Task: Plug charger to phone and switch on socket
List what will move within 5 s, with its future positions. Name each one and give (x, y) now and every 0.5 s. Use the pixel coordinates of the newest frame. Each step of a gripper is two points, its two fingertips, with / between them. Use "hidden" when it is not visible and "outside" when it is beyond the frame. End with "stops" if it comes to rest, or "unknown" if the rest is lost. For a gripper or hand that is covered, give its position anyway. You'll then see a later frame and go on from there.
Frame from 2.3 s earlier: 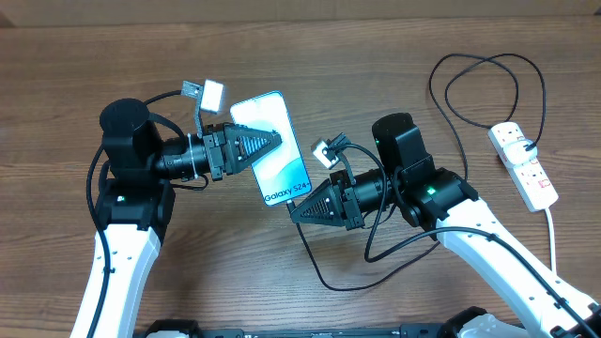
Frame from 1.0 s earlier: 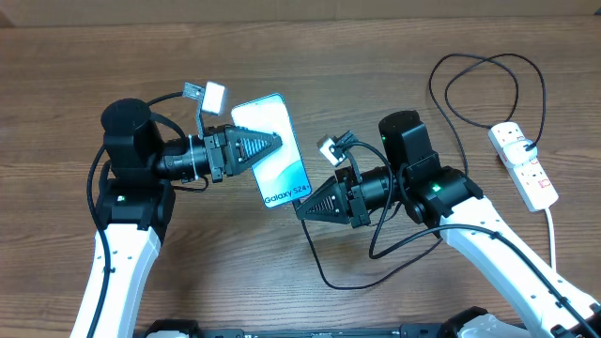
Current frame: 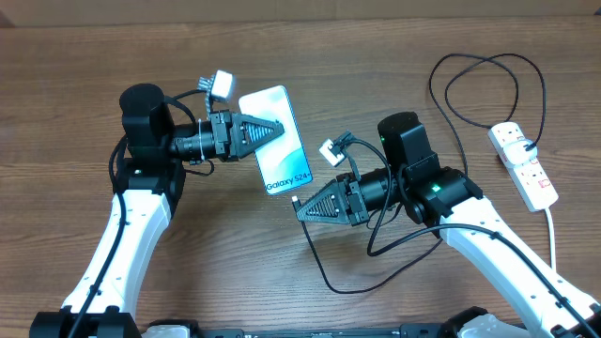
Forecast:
robot's right gripper: (299, 215)/(299, 215) (299, 213)/(299, 213) (296, 211)/(296, 211) (297, 214)/(297, 214) (296, 211)/(296, 211) (295, 208)/(295, 208) (298, 203)/(298, 203) (298, 203)/(298, 203) (298, 198)/(298, 198) (297, 191)/(297, 191) (297, 190)/(297, 190)

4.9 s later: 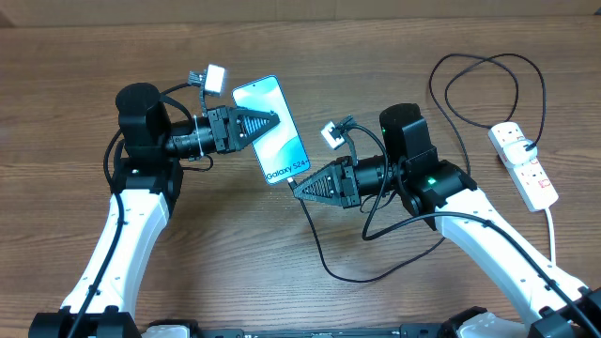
Galaxy smartphone: (271, 130) (271, 130) (268, 128) (262, 122) stops
robot's left gripper: (277, 121)/(277, 121) (276, 120)/(276, 120) (273, 120)/(273, 120) (263, 108)/(263, 108) stops
robot's right gripper: (297, 190)/(297, 190) (297, 190)/(297, 190) (300, 190)/(300, 190) (298, 195)/(298, 195) (293, 190)/(293, 190) (292, 189)/(292, 189) (291, 183)/(291, 183) stops

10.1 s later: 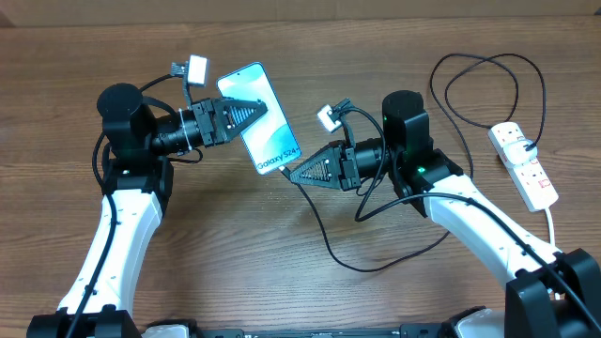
Galaxy smartphone: (259, 118) (246, 117) (212, 112) (217, 116) (218, 116) (219, 118) (224, 120) (249, 124) (264, 126) stops
black charger cable: (441, 152) (442, 154) (457, 158) (462, 160) (462, 160) (462, 160) (459, 160) (451, 159) (446, 157) (443, 156) (441, 155)
robot's left gripper: (265, 109)/(265, 109) (264, 110)/(264, 110) (217, 103)/(217, 103) (221, 107)/(221, 107) (222, 107)/(222, 107) (223, 108)/(223, 108) (226, 111)/(226, 111) (269, 119)/(269, 119) stops
robot's right gripper: (292, 175)/(292, 175) (282, 177)/(282, 177) (346, 174)/(346, 174) (355, 183)/(362, 184) (347, 186)/(371, 187) (363, 186)/(363, 186) (349, 190)/(349, 190) (316, 211)/(316, 211) (306, 196)/(306, 196) (295, 195)/(295, 195) (294, 193)/(294, 193)

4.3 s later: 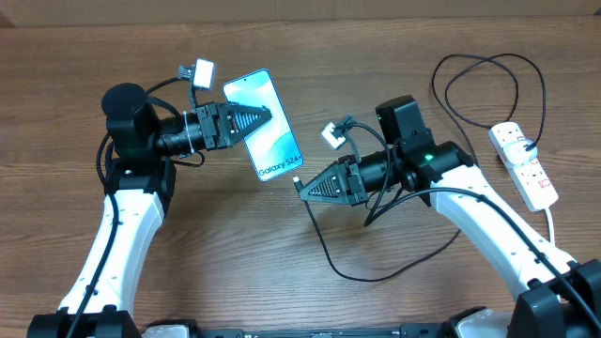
robot's right gripper: (302, 196)/(302, 196) (294, 194)/(294, 194) (293, 191)/(293, 191) (293, 189)/(293, 189) (292, 188)/(292, 188) (281, 196)/(281, 196) (289, 188)/(289, 188) stops

